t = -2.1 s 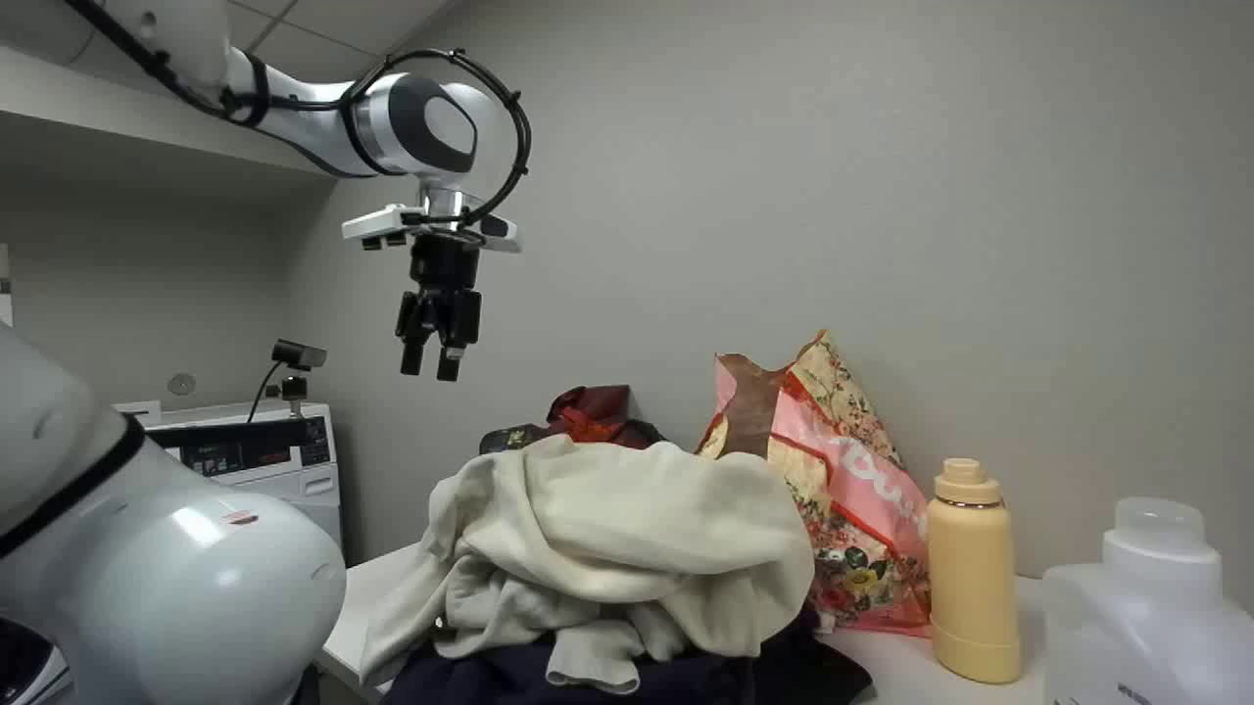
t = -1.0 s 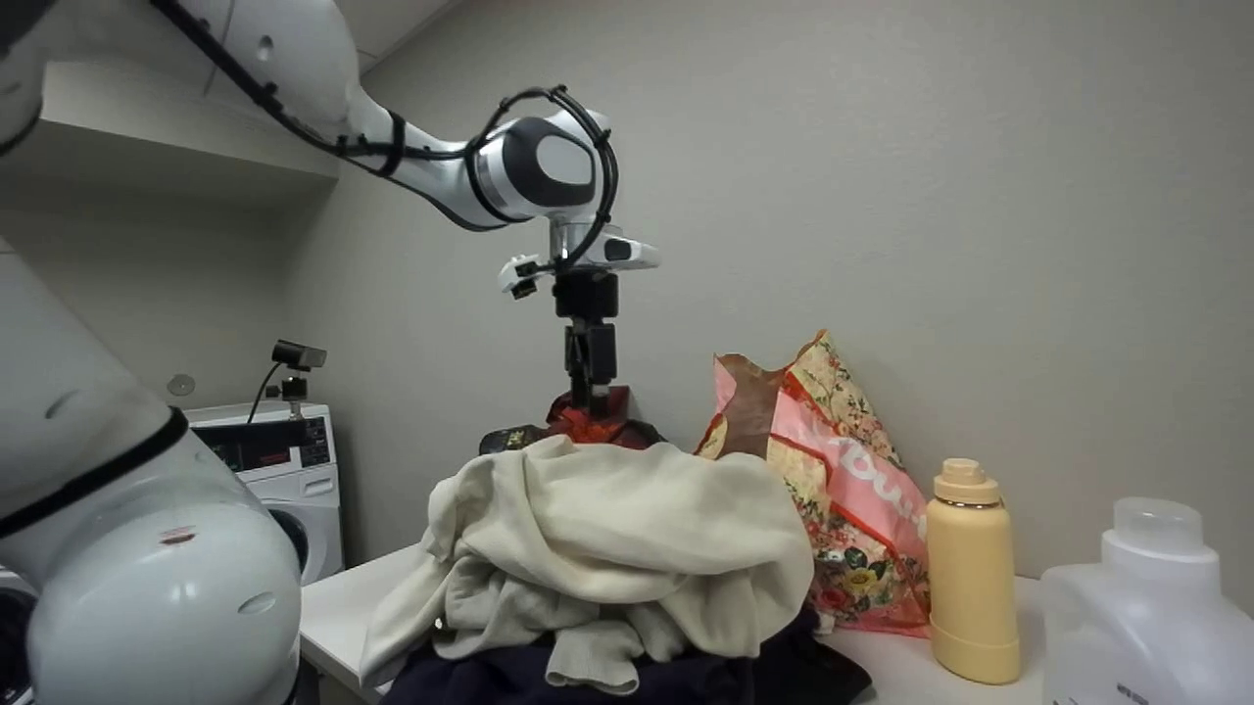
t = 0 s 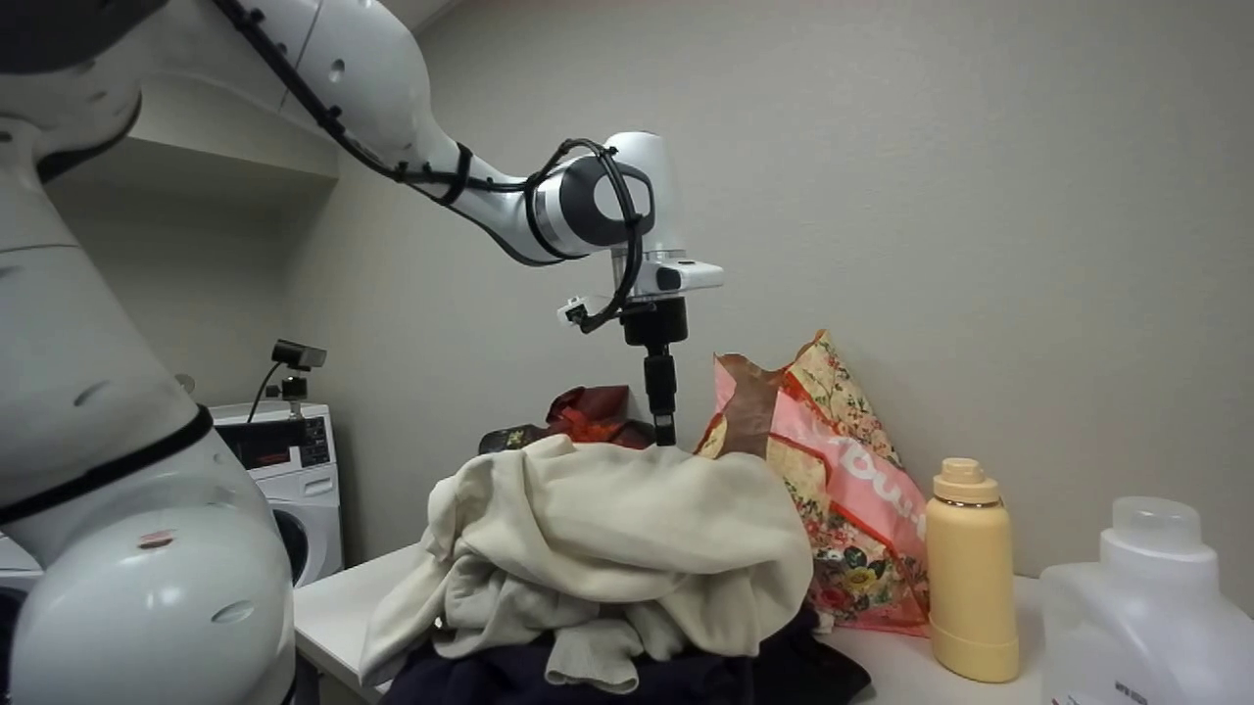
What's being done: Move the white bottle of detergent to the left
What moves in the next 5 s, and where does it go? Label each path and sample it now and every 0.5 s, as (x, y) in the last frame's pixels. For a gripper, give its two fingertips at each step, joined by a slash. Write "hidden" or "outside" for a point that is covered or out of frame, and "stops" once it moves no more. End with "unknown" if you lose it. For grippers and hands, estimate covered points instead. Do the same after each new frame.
white detergent bottle: (1158, 689) (1158, 689) (1158, 689) (1158, 689) (1163, 687) (1170, 683) (1178, 680) (1159, 636) (1140, 593) (1059, 495) (937, 360)
gripper: (669, 443)/(667, 423) (772, 434)/(766, 412) (938, 514)/(923, 478) (1030, 606)/(1008, 559) (1082, 641)/(1052, 591) (1110, 661)/(1070, 612) (1095, 640)/(1078, 621) (1096, 637)/(1082, 622) (1079, 563)/(1069, 550) (1035, 455)/(1027, 445) (899, 343)/(893, 337)

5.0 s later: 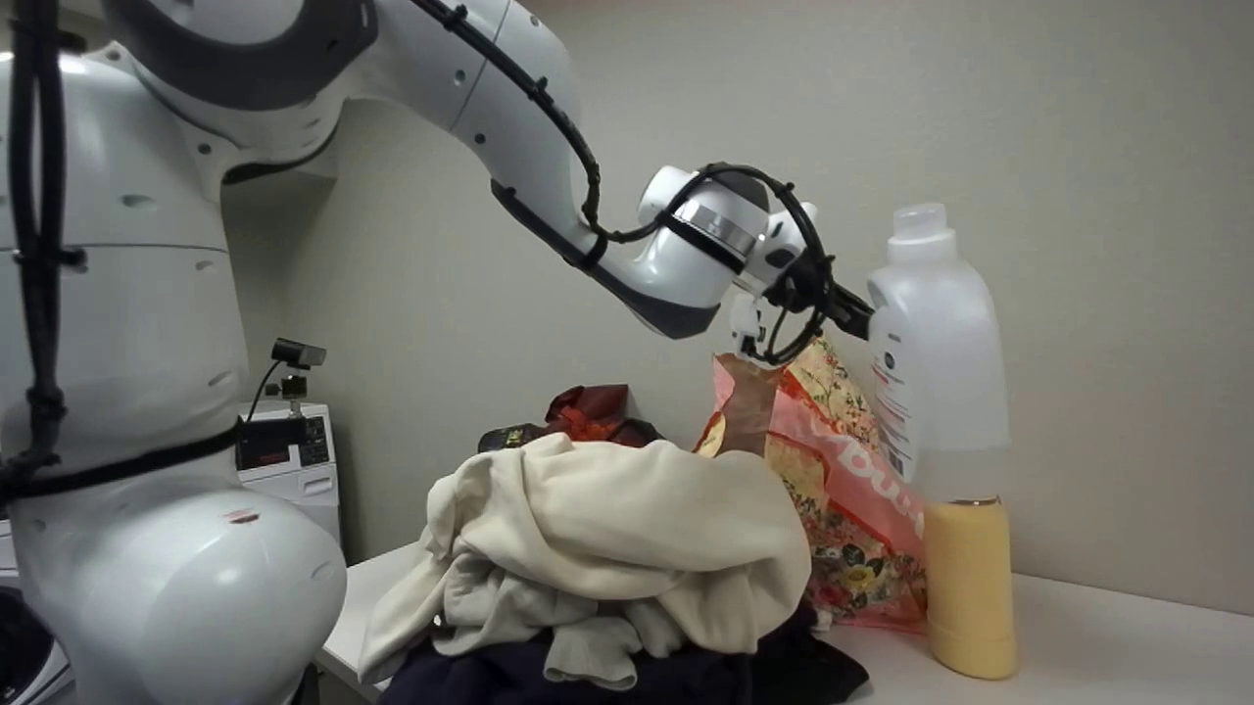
white detergent bottle: (937, 360) (792, 307) (694, 297) (635, 322) (581, 353) (527, 384) (528, 401) (533, 417) stops
gripper: (899, 343)/(893, 337) (755, 300)/(749, 297) (661, 290)/(654, 287) (593, 316)/(586, 313) (542, 338)/(534, 334) (491, 365)/(482, 360) (491, 379)/(482, 374) (506, 393)/(497, 388) (497, 399)/(488, 394) stops

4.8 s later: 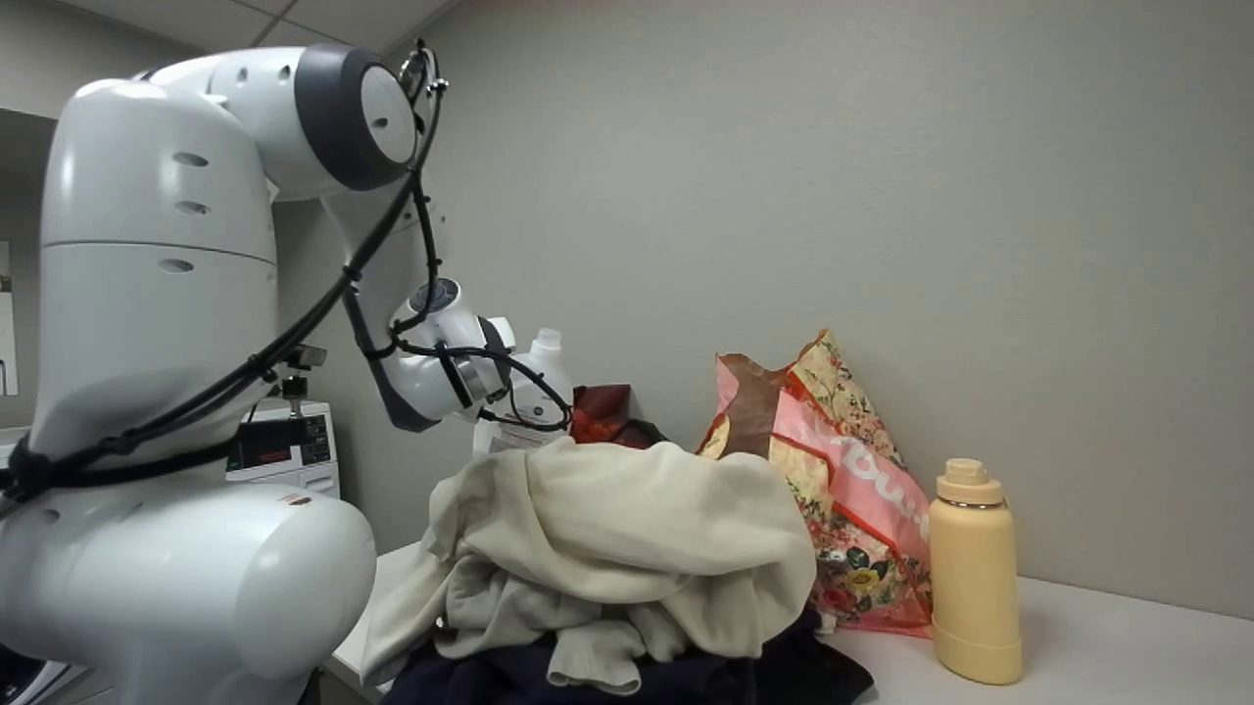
white detergent bottle: (523, 413) (536, 422) (552, 437) (564, 444) (549, 468) (541, 488) stops
gripper: (491, 396)/(482, 393) (505, 410)/(496, 407) (522, 428)/(513, 424) (535, 433)/(525, 430) (551, 429)/(531, 422) (561, 414)/(525, 402) (574, 410)/(538, 398) (602, 413)/(566, 398) (641, 404)/(604, 390) (677, 375)/(639, 361) (720, 338)/(682, 323)

